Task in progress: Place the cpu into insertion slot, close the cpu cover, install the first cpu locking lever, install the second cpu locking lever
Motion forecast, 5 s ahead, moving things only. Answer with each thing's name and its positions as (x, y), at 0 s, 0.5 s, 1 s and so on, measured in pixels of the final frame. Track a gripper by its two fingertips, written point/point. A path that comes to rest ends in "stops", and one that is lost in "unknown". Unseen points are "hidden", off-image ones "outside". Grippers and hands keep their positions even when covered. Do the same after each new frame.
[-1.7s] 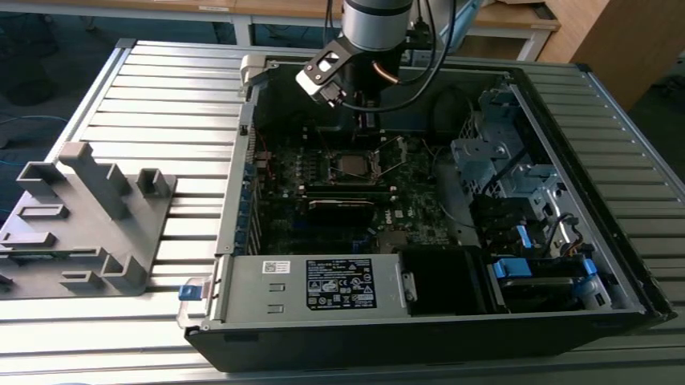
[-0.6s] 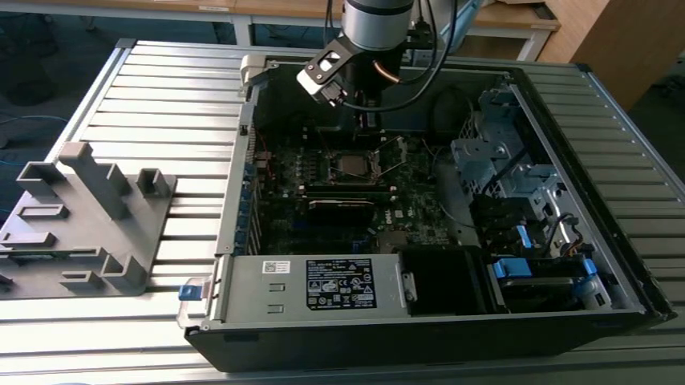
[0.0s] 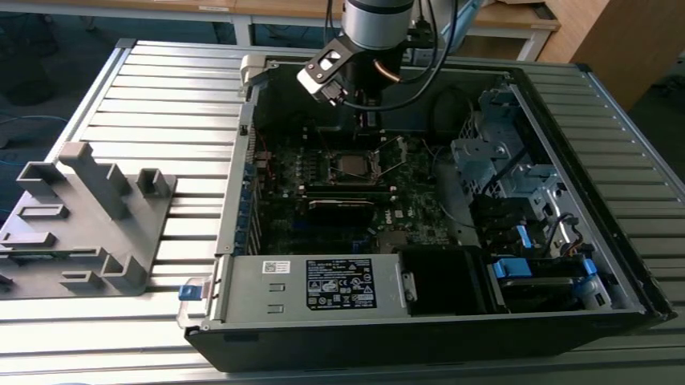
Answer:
gripper: (364, 142)/(364, 142) (364, 142)/(364, 141) (364, 141)/(364, 141) (364, 141)/(364, 141) (366, 141)/(366, 141) (369, 141)/(369, 141) (374, 141)/(374, 141) (378, 141)/(378, 141) (384, 141)/(384, 140) stops

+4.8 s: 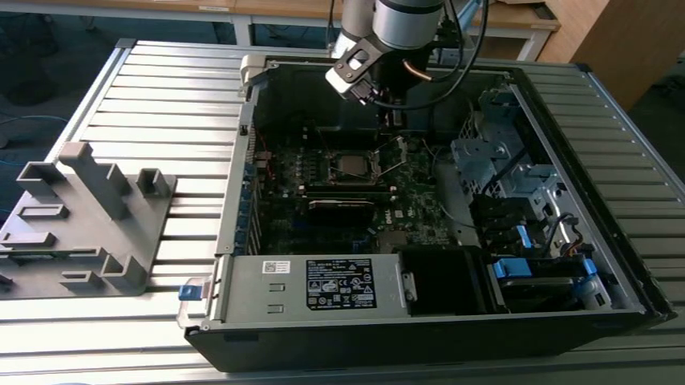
gripper: (384, 141)/(384, 140) (387, 141)/(387, 141) (392, 141)/(392, 140) (397, 141)/(397, 140) (397, 141)/(397, 140) (401, 141)/(401, 140) (407, 141)/(407, 140) (414, 140)/(414, 140) stops

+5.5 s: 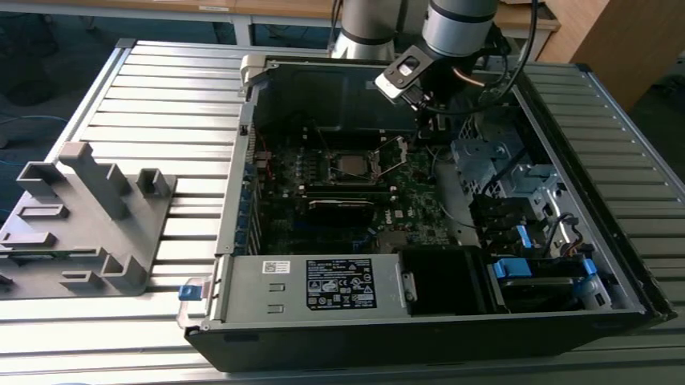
metal CPU socket cover: (391, 156) (391, 156) (391, 156) (391, 156) (390, 156) (389, 155) (388, 155) (387, 154) (382, 152) (377, 152) (373, 152)
gripper: (420, 142)/(420, 142) (420, 143)/(420, 143) (419, 145)/(419, 145) (419, 147)/(419, 147) (419, 148)/(419, 148) (418, 148)/(418, 148) (415, 148)/(415, 148) (407, 148)/(407, 148) (397, 148)/(397, 148) (387, 148)/(387, 148) (381, 148)/(381, 148)

